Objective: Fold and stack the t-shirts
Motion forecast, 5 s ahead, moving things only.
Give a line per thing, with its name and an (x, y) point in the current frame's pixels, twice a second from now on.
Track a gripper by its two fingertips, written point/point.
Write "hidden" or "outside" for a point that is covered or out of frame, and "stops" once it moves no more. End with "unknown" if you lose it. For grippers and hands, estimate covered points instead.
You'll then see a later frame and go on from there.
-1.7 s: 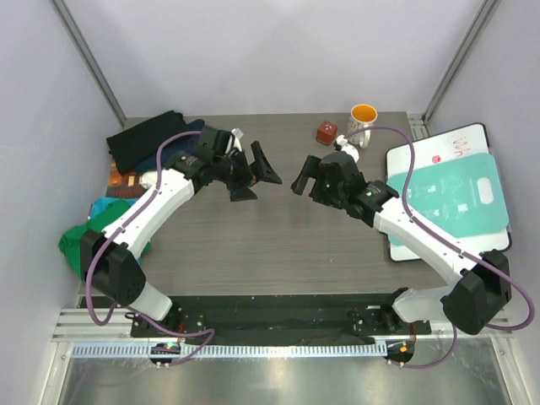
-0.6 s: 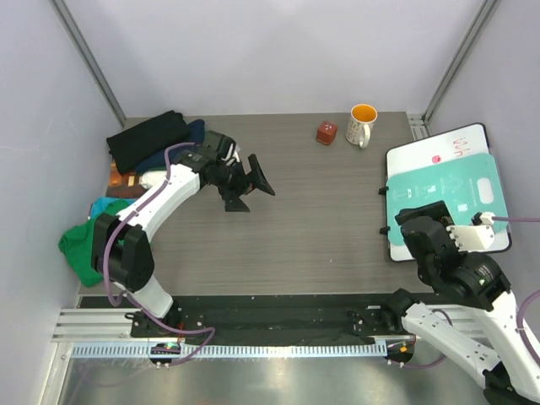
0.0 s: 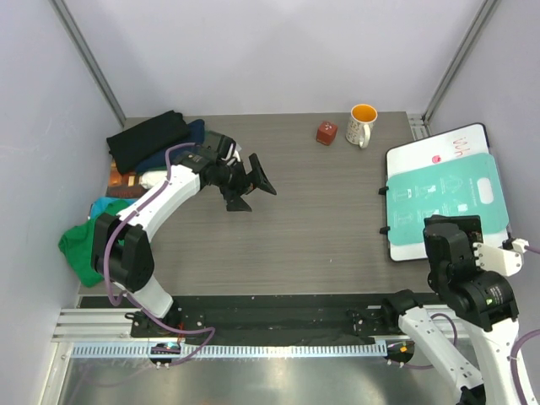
teal folding board: (446, 200) (446, 200) (446, 200) (446, 200) (446, 200) (447, 198) (447, 191) (444, 181) stops
robot's right gripper: (435, 216)/(442, 250) (415, 225)/(425, 258) (402, 229)/(415, 260) (406, 238)/(415, 268) (407, 246)/(415, 276) (411, 247)/(418, 274) (418, 247)/(426, 273) (411, 231)/(420, 257) (417, 228)/(424, 255) (446, 223)/(448, 254) (481, 252)/(480, 282)

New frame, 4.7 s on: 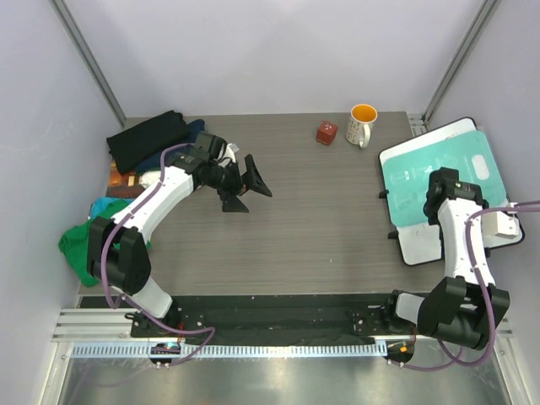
whiteboard with black rim: (447, 193) (447, 193) (447, 193) (447, 192) (443, 184) (437, 168) (433, 154) (432, 141) stops
teal folding board: (443, 179) (443, 179) (443, 179) (443, 178) (439, 170) (431, 156) (426, 142) (425, 130) stops
robot's left gripper: (249, 209)/(270, 194) (249, 210)/(270, 194) (249, 210)/(270, 194) (249, 210)/(270, 195) (249, 210)/(270, 195) (249, 210)/(270, 195) (249, 210)/(270, 195) (248, 210)/(270, 195) (247, 209)/(269, 194) (218, 195)/(240, 177) (161, 170)/(179, 145)
robot's right gripper: (462, 231)/(462, 262) (484, 262)/(484, 291) (485, 266)/(486, 295) (477, 274)/(479, 300) (465, 268)/(469, 294) (449, 243)/(454, 269) (433, 222)/(440, 247) (426, 207)/(434, 231) (433, 204)/(441, 231) (379, 185)/(403, 206) (306, 157)/(332, 164)

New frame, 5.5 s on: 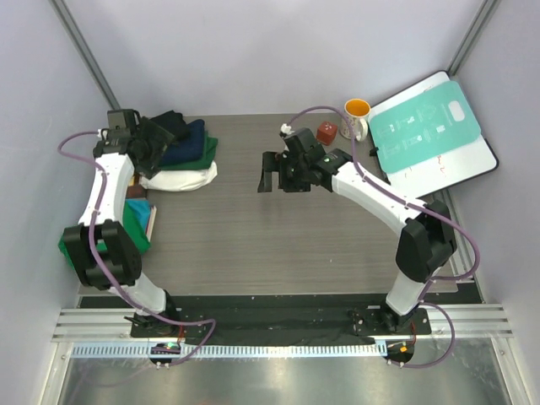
black t-shirt: (148, 140) (148, 140) (148, 140) (148, 140) (148, 140) (148, 140) (151, 137) (160, 133) (246, 179) (279, 234) (260, 236)
robot's left gripper: (160, 167)/(175, 142) (156, 150)/(168, 126) (157, 146)/(168, 122) (161, 157)/(173, 134) (158, 155)/(169, 132) (154, 154)/(165, 132) (159, 143)/(159, 142) (151, 127)/(152, 126) (184, 98)/(184, 98) (262, 211)/(263, 210) (249, 220)/(250, 220)
robot's right gripper: (261, 189)/(287, 189) (270, 197)/(296, 197) (283, 195)/(309, 197) (292, 187)/(318, 191) (291, 187)/(317, 192) (291, 188)/(317, 192) (293, 194)/(319, 200) (289, 195)/(314, 201) (294, 187)/(319, 195) (300, 163)/(323, 174) (308, 166)/(331, 179)

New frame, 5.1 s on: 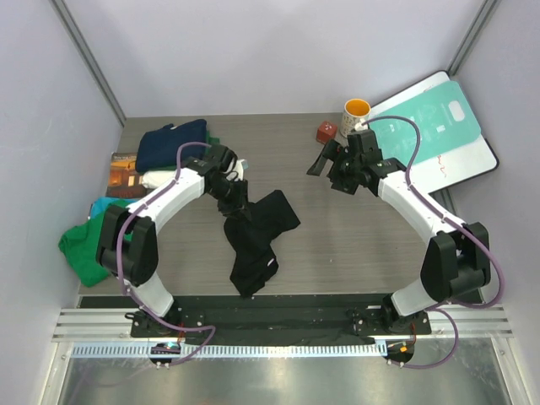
black t-shirt: (256, 236) (256, 235) (250, 233) (250, 233) (250, 233) (249, 233) (257, 221) (296, 174) (288, 134) (310, 134) (297, 151)
robot's left gripper: (246, 220)/(251, 220) (225, 215)/(246, 213) (189, 210)/(210, 202) (187, 212)/(207, 204) (186, 220)/(206, 212) (184, 220)/(204, 213) (185, 220)/(205, 212) stops
robot's right gripper: (309, 172)/(332, 185) (280, 222)/(306, 228) (267, 250)/(295, 246) (247, 271)/(273, 260) (248, 278)/(273, 267) (256, 267)/(259, 266) (270, 244)/(271, 244) (303, 110)/(305, 110) (270, 82)/(271, 82) (327, 32)/(327, 32) (279, 66)/(280, 66)

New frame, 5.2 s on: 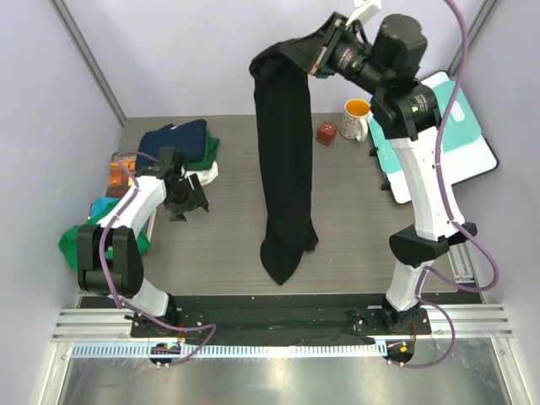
black t-shirt: (285, 159) (299, 144) (295, 198) (298, 217) (300, 221) (300, 221) (300, 221) (299, 221) (296, 225) (294, 230) (294, 230)
robot's left gripper: (187, 218)/(206, 209) (189, 219)/(208, 210) (195, 206)/(214, 197) (212, 198)/(231, 191) (214, 198)/(233, 191) (212, 202)/(231, 196) stops
robot's right gripper: (282, 47)/(283, 47) (299, 68)/(299, 68) (304, 202)/(305, 202) (317, 270)/(320, 270) (318, 236)/(337, 240) (324, 246)/(344, 249) (330, 248)/(335, 248) (329, 239)/(329, 239) (279, 224)/(282, 224) (310, 213)/(325, 215) (312, 219)/(327, 222)

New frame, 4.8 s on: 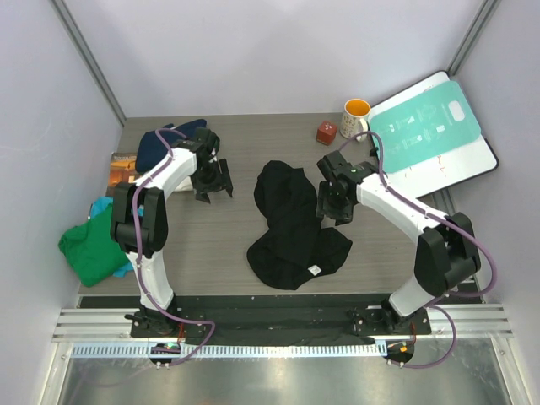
black t-shirt: (294, 230) (294, 230) (294, 230) (298, 207) (306, 174) (323, 172) (355, 216) (347, 221) (340, 225) (339, 224) (291, 182)
robot's left gripper: (211, 201)/(231, 195) (210, 202)/(230, 196) (210, 202)/(230, 196) (212, 194)/(231, 187) (211, 176)/(231, 168) (221, 188)/(240, 181) (251, 198)/(270, 194) (260, 204)/(279, 200) (268, 212)/(286, 209) (284, 211)/(287, 210) (219, 156)/(219, 156)
robot's right gripper: (320, 221)/(335, 223) (307, 220)/(322, 222) (314, 221)/(314, 221) (313, 155)/(313, 155) (313, 73)/(313, 73) (385, 86)/(385, 86) (395, 111)/(395, 111) (376, 127)/(376, 127) (367, 129)/(367, 129) (369, 134)/(369, 134) (373, 139)/(373, 139)

